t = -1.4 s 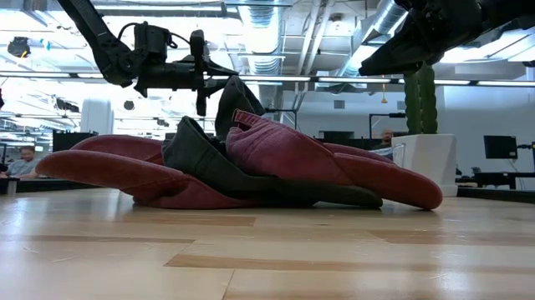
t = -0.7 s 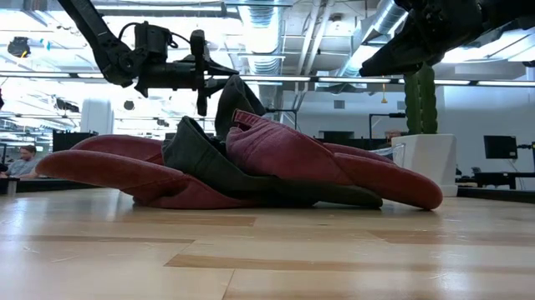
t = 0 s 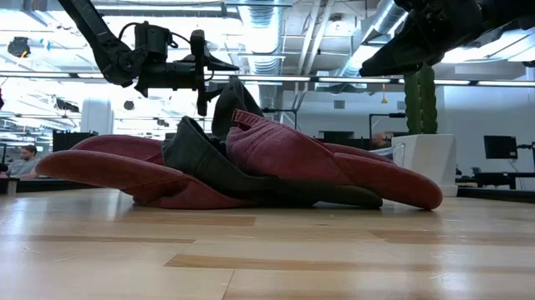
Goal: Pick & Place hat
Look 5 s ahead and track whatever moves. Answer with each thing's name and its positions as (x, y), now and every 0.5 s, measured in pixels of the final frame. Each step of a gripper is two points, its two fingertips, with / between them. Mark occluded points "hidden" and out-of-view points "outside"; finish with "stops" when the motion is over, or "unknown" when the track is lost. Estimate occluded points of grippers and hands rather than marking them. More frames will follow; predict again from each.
dark green baseball cap: (239, 126) (237, 128) (236, 131) (234, 134) (231, 138) (229, 141) stops
robot's left gripper: (238, 84)/(239, 69) (238, 91)/(239, 77) (236, 92)/(236, 79) (232, 95)/(233, 82) (228, 105)/(229, 93) (210, 98)/(213, 88) (191, 104)/(198, 97) (206, 101)/(206, 89) (195, 101)/(194, 90) (201, 95)/(201, 84) (207, 83)/(207, 71)
robot's right gripper: (363, 68)/(360, 74) (363, 68)/(360, 74) (363, 69)/(360, 75) (365, 72)/(362, 78) (367, 76)/(363, 81) (367, 77)/(364, 82) (367, 76)/(364, 82) (369, 80)/(366, 85) (381, 116)/(382, 118) (382, 143)/(380, 145) (383, 146)/(380, 149)

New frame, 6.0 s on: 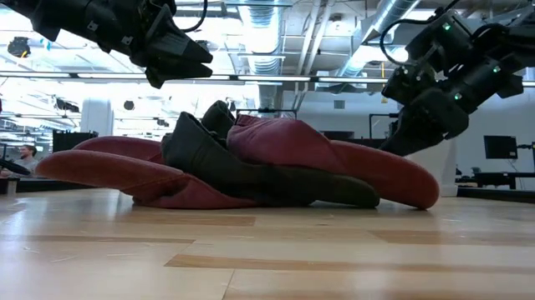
red baseball cap: (328, 158) (328, 158) (323, 157) (318, 156) (334, 156) (331, 130) (323, 78) (323, 48) (323, 38) (318, 35) (313, 36)
dark green baseball cap: (261, 167) (261, 167) (259, 169) (257, 171) (272, 171) (280, 169) stops
red baseball cap: (150, 172) (150, 172) (148, 172) (146, 172) (159, 172) (167, 172) stops
robot's left gripper: (212, 73)/(212, 61) (213, 71)/(213, 59) (213, 71)/(213, 58) (213, 71)/(213, 58) (213, 71)/(213, 58) (213, 71)/(213, 58) (213, 71)/(213, 58) (215, 57)/(212, 44) (206, 28)/(201, 19) (211, 8)/(210, 2) (220, 32)/(220, 32)
robot's right gripper: (373, 161)/(370, 163) (376, 180)/(372, 181) (373, 169)/(372, 170) (377, 159)/(376, 159) (390, 160)/(390, 160) (394, 137)/(394, 137) (384, 80)/(384, 80) (393, 42)/(393, 42) (394, 34)/(394, 34) (387, 40)/(387, 40) (385, 37)/(385, 37)

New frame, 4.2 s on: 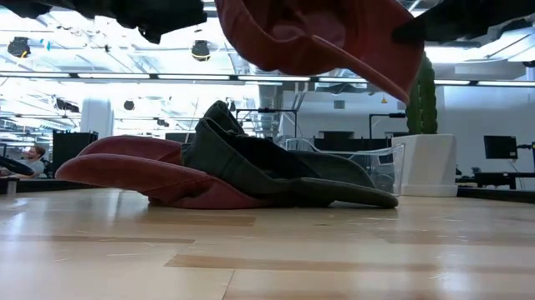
red baseball cap: (322, 35) (316, 35) (310, 36) (305, 41) (304, 43) (313, 41) (317, 43) (318, 46) (320, 49) (317, 47) (315, 44)
robot's left gripper: (207, 16)/(204, 6) (221, 25)/(221, 24) (217, 32)/(217, 32) (233, 40)/(233, 40) (263, 29)/(263, 29) (253, 35)/(253, 35) (239, 24)/(239, 24) (231, 8)/(231, 8) outside outside outside
robot's right gripper: (393, 36)/(393, 36) (386, 38)/(386, 38) (385, 37)/(385, 37) (380, 39)/(380, 39) (366, 54)/(366, 54) (367, 42)/(367, 42) (368, 46)/(368, 46) (368, 47)/(368, 47) (370, 50)/(370, 50) (369, 49)/(369, 49) (368, 45)/(368, 45)

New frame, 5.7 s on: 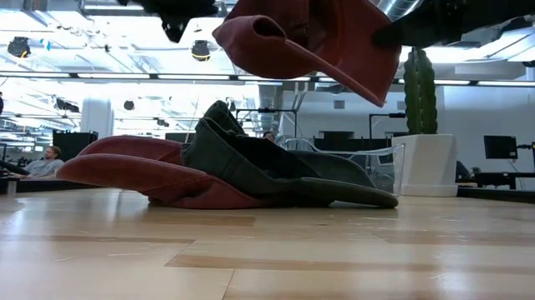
red baseball cap: (311, 39) (312, 39) (313, 39) (313, 38) (312, 36) (311, 35) (313, 35) (311, 36) (283, 58) (258, 62) (263, 44)
robot's left gripper: (217, 13)/(215, 4) (216, 16)/(211, 1) (224, 34)/(221, 21) (226, 36)/(222, 23) (225, 34)/(221, 20) (235, 39)/(232, 25) (238, 31)/(238, 31) (240, 8)/(240, 7) outside outside outside
robot's right gripper: (373, 38)/(372, 38) (372, 37)/(372, 37) (372, 36)/(372, 36) (372, 36)/(372, 36) (372, 35)/(372, 35) (371, 34)/(371, 34) (372, 34)/(371, 34) (371, 34)/(371, 35) (372, 39)/(371, 42) (374, 37)/(375, 39) outside

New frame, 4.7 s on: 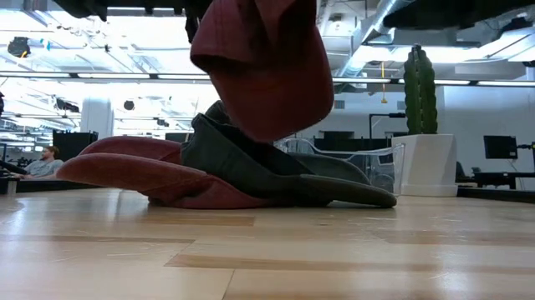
red baseball cap: (264, 57) (262, 35) (298, 47) (315, 60) (311, 61) (306, 41) (293, 20) (270, 21) (322, 62) (296, 49) (270, 35)
robot's left gripper: outside outside outside (306, 5)/(307, 5) (316, 18)/(316, 18) (320, 2)/(320, 2) outside outside outside (308, 7)/(308, 6) outside
robot's right gripper: (386, 20)/(384, 22) outside outside outside outside outside outside outside outside (345, 8)/(341, 13) (346, 38)/(348, 39)

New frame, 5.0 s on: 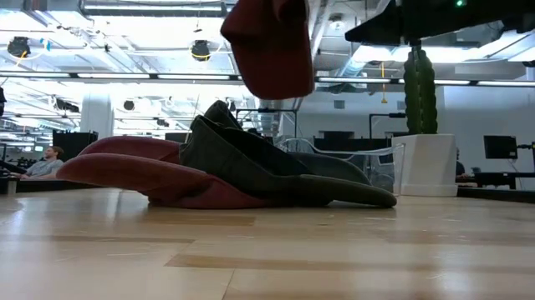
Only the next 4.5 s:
red baseball cap: (270, 35) (278, 32) (286, 28) (294, 25) (309, 28) (324, 31) (330, 33) (328, 35) (330, 33) (337, 20)
robot's left gripper: outside outside outside outside outside outside outside outside outside (264, 8)/(268, 4)
robot's right gripper: (346, 38)/(348, 39) (344, 47)/(347, 47) (346, 49)/(349, 49) (347, 49)/(349, 48) (345, 52)/(348, 52) (351, 55)/(352, 55) (352, 54)/(352, 54) (351, 56)/(351, 56) (353, 59)/(353, 59) (358, 32)/(358, 32)

